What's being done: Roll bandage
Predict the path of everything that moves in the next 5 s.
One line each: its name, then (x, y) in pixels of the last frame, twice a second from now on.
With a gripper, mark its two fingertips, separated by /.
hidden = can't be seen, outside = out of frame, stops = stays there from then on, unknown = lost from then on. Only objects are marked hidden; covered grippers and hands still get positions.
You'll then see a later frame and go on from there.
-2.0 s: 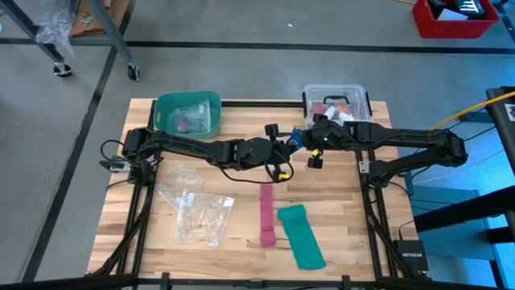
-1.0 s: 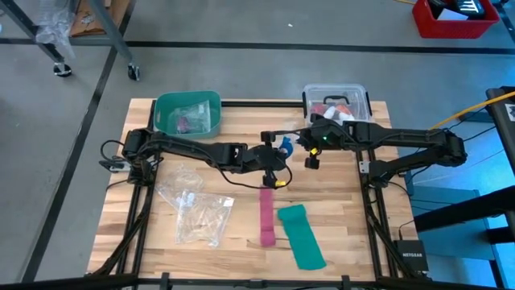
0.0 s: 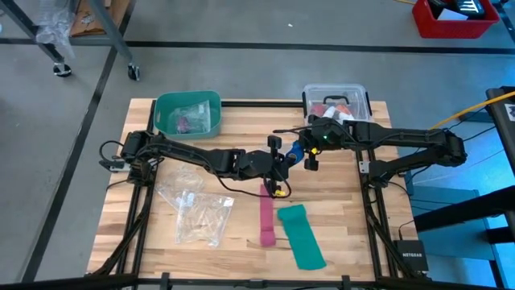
blue rolled bandage: (296, 151) (294, 147) (290, 147) (284, 149) (280, 147) (280, 140) (278, 141) (276, 143) hidden hidden hidden
clear plastic zip bag: (294, 147) (292, 147) (290, 147) (281, 142) (274, 136) (276, 135) (276, 132) (273, 135) (270, 159) (271, 159) (274, 162)
robot's left gripper: (296, 159)/(296, 159) (295, 153)/(295, 153) (292, 151)/(292, 151) (284, 161)/(284, 161) (282, 153)/(282, 153) (283, 146)/(283, 146) (282, 145)/(284, 153) (286, 156)/(286, 167) (278, 154)/(280, 165) (272, 153)/(272, 163) (274, 144)/(274, 155)
robot's right gripper: (294, 146)/(294, 146) (296, 151)/(296, 151) (293, 151)/(293, 151) (292, 149)/(292, 149) (290, 154)/(290, 154) (285, 158)/(285, 157) (284, 157)/(284, 157) (284, 155)/(284, 155) (284, 156)/(284, 156) (287, 158)/(287, 158) (289, 159)/(289, 159)

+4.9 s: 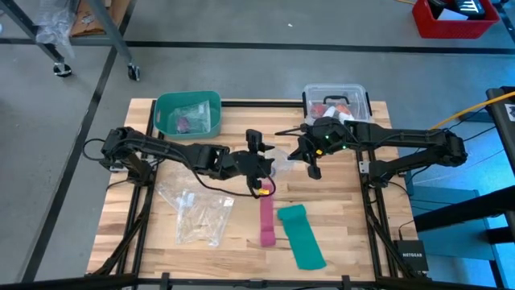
blue rolled bandage: hidden hidden (286, 175) (286, 173) (273, 181) (268, 180) (267, 176) (268, 174) stops
clear plastic zip bag: (274, 161) (279, 165) (283, 166) (283, 166) (277, 170) (272, 171) (271, 170) stops
robot's left gripper: (274, 147)/(274, 158) (269, 136)/(269, 146) (270, 151)/(268, 159) (269, 155)/(269, 155) (262, 154)/(262, 154) (257, 153)/(257, 153) (257, 153)/(257, 153) (257, 152)/(257, 152) (259, 151)/(259, 151) (259, 151)/(259, 151) (264, 146)/(264, 151)
robot's right gripper: (289, 159)/(289, 159) (289, 159)/(289, 159) (289, 159)/(289, 159) (288, 158)/(288, 157) (283, 159)/(282, 154) (295, 171)/(294, 166) (296, 173)/(295, 169) (298, 174)/(297, 170) (297, 171)/(296, 167) (297, 167)/(297, 167) (297, 162)/(297, 162)

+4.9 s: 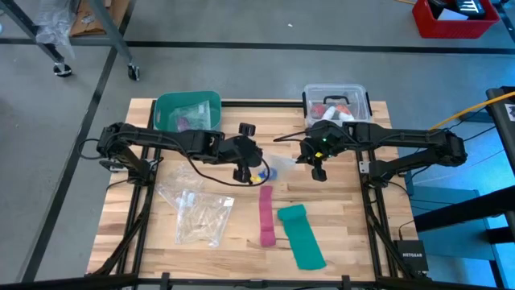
robot's left gripper: (261, 149)/(261, 152) (281, 145)/(281, 156) (292, 146)/(292, 154) (292, 144)/(292, 151) (288, 149)/(288, 150) (288, 148)/(288, 149) (284, 150)/(284, 150) (287, 147)/(287, 155) (287, 146)/(288, 152) (287, 149)/(287, 152) (286, 152)/(286, 152)
robot's right gripper: (297, 163)/(297, 163) (296, 155)/(296, 155) (293, 153)/(293, 153) (289, 152)/(289, 152) stops

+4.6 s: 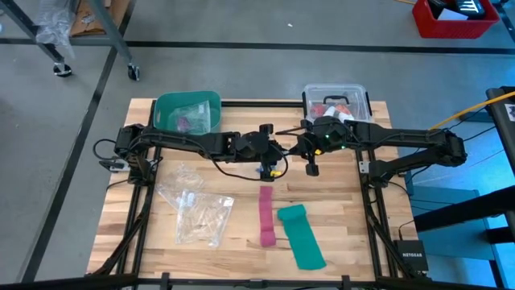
robot's left gripper: (287, 149)/(287, 152) (286, 152)/(286, 152) (287, 152)/(287, 155) (289, 150)/(289, 156) (289, 150)/(289, 151) (289, 148)/(289, 155) (289, 150)/(288, 152) (285, 151)/(285, 151) (279, 150)/(279, 151) (268, 154)/(268, 154) (254, 155)/(254, 156)

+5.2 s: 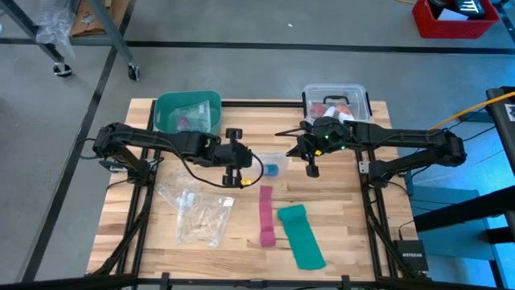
blue rolled bandage: (270, 170) (269, 169) (269, 171) (275, 167) (268, 171) (264, 164) (259, 157) (244, 143) (218, 118) (193, 109) (163, 104)
clear plastic zip bag: (265, 167) (264, 167) (266, 168) (270, 165) (266, 165) (262, 160) (258, 155) (241, 139) (214, 113) (188, 114) (162, 108)
robot's left gripper: (247, 156)/(247, 156) (240, 156)/(240, 157) (250, 150)/(251, 160) (257, 153)/(258, 163) (265, 144)/(268, 154) (267, 148)/(270, 157) (259, 145)/(260, 150) (250, 137)/(250, 137) (214, 108)/(214, 108) (180, 97)/(180, 97) (153, 90)/(153, 90)
robot's right gripper: (288, 155)/(288, 155) (288, 155)/(288, 155) (288, 155)/(288, 155) (284, 151)/(284, 151) (284, 151)/(284, 151) (281, 147)/(281, 147) (278, 145)/(278, 145) (274, 139)/(274, 135) (274, 138)/(274, 134) (275, 143)/(275, 139) (277, 144)/(276, 140)

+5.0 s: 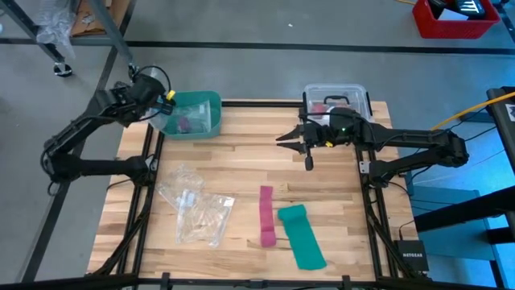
blue rolled bandage: (163, 104) (178, 109) (175, 113) (173, 116) stops
clear plastic zip bag: (162, 108) (176, 109) (174, 111) (171, 113) stops
robot's left gripper: (153, 90)/(153, 90) (165, 94)/(165, 94) (161, 102)/(161, 102) (156, 112)/(156, 112) (146, 105)/(156, 107) (142, 92)/(155, 95) (135, 82)/(148, 84) (156, 122)/(159, 132) (185, 130)/(186, 140) (194, 134)/(196, 144) (194, 134)/(198, 142)
robot's right gripper: (277, 144)/(276, 140) (277, 143)/(276, 139) (276, 143)/(276, 139) (276, 143)/(276, 139) (276, 143)/(276, 139) (276, 142)/(276, 138) (289, 136)/(289, 132) (314, 129)/(314, 125) (302, 144)/(302, 141) (303, 147)/(304, 143) (306, 148)/(307, 145)

